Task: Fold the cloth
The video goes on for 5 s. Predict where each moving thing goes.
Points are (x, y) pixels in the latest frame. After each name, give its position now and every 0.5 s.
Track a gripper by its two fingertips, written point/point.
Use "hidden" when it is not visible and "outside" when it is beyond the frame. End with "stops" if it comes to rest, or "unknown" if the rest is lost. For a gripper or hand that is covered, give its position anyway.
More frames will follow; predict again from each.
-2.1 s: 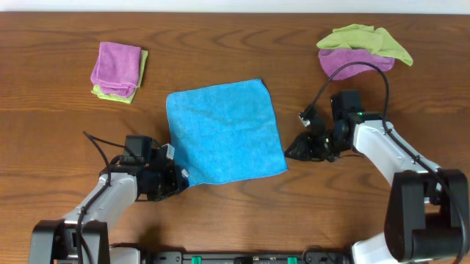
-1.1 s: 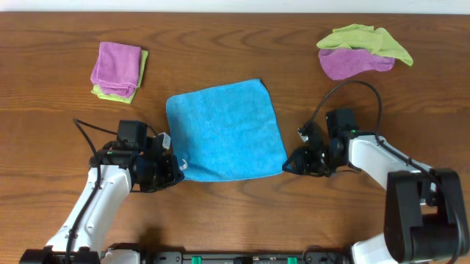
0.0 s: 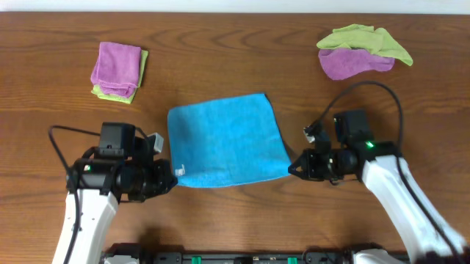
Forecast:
blue cloth: (226, 142) (231, 155) (231, 149) (231, 143) (231, 141) (232, 142) (232, 142) (233, 143) (234, 146) stops
robot's left gripper: (175, 182)/(175, 182) (167, 187)/(167, 187) (172, 149)/(173, 149) (170, 132)/(171, 131) (171, 150)/(171, 150) (162, 155)/(182, 148) (175, 138)/(175, 138) (179, 140)/(179, 140) (186, 141)/(186, 141) (190, 153)/(190, 153) (190, 153)/(191, 153)
robot's right gripper: (290, 170)/(290, 170) (291, 160)/(291, 160) (278, 123)/(278, 123) (274, 108)/(274, 108) (279, 134)/(279, 134) (275, 132)/(293, 140) (282, 121)/(282, 121) (277, 139)/(277, 139) (279, 146)/(279, 146) (288, 128)/(313, 132) (274, 144)/(295, 153)

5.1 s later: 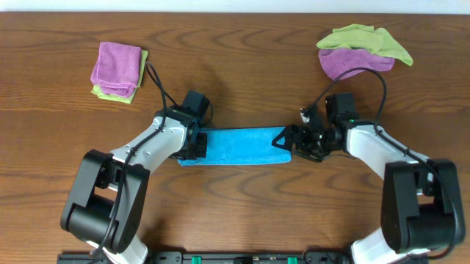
blue cloth: (235, 147) (234, 148) (287, 142) (281, 142) (275, 143) (271, 143) (272, 143) (266, 146) (244, 138) (175, 90) (102, 39)
robot's left gripper: (190, 153)/(191, 153) (187, 156)/(187, 156) (147, 129)/(148, 129) (145, 153)/(146, 153) (146, 150)/(152, 150) (198, 145)/(225, 145) (224, 153)/(249, 151) (232, 152)/(257, 147) (241, 156)/(242, 156) (156, 67)/(157, 66) (112, 52)/(112, 52)
robot's right gripper: (273, 143)/(292, 152) (279, 151)/(279, 151) (323, 130)/(323, 130) (266, 142)/(266, 142) (256, 149)/(259, 148) (308, 133)/(308, 133) (306, 135)/(306, 135) (281, 137)/(281, 137) (278, 148)/(278, 148) (301, 131)/(301, 131) (302, 131)/(302, 131)

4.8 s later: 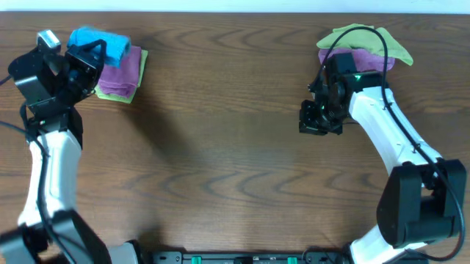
blue cloth: (99, 45) (106, 31) (113, 35) (109, 41) (108, 43) (107, 47) (116, 41) (110, 45) (116, 59) (118, 68) (116, 70)
robot's left gripper: (102, 45)/(102, 44) (109, 32)/(109, 32) (110, 31)/(110, 31) (103, 45)/(103, 44) (100, 39)/(101, 38) (105, 57)/(105, 57) (110, 37)/(110, 37) (106, 51)/(106, 50) (118, 74)/(118, 74) (104, 80)/(104, 79) (93, 94)/(96, 66)
robot's right gripper: (301, 130)/(301, 130) (302, 135)/(302, 135) (297, 140)/(297, 140) (292, 140)/(292, 140) (286, 141)/(286, 141) (286, 140)/(286, 140) (284, 137)/(284, 137) (285, 137)/(285, 137) (279, 139)/(279, 139) stops

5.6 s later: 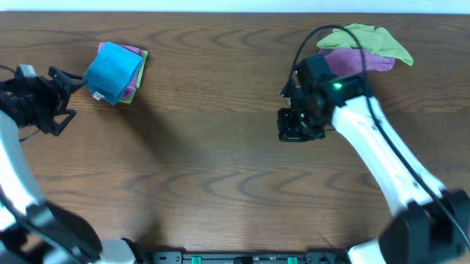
robot's left gripper: (75, 111)/(88, 81) (131, 152)/(166, 152) (129, 195)/(167, 194) (93, 188)/(139, 185) (108, 173)/(148, 173) (118, 182)/(154, 181) (119, 185)/(155, 183) stops
robot's right gripper: (282, 137)/(282, 137) (317, 160)/(342, 156) (314, 162)/(357, 154) (314, 162)/(357, 154) (314, 162)/(357, 154) (314, 162)/(357, 154) (314, 162)/(357, 154) (314, 162)/(357, 154) (331, 137)/(378, 131) (350, 168)/(394, 171) (333, 181)/(372, 184)

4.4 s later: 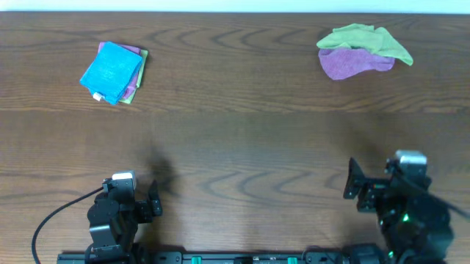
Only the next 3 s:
robot's right gripper: (351, 162)/(397, 165) (336, 180)/(375, 183) (326, 186)/(363, 186) stops

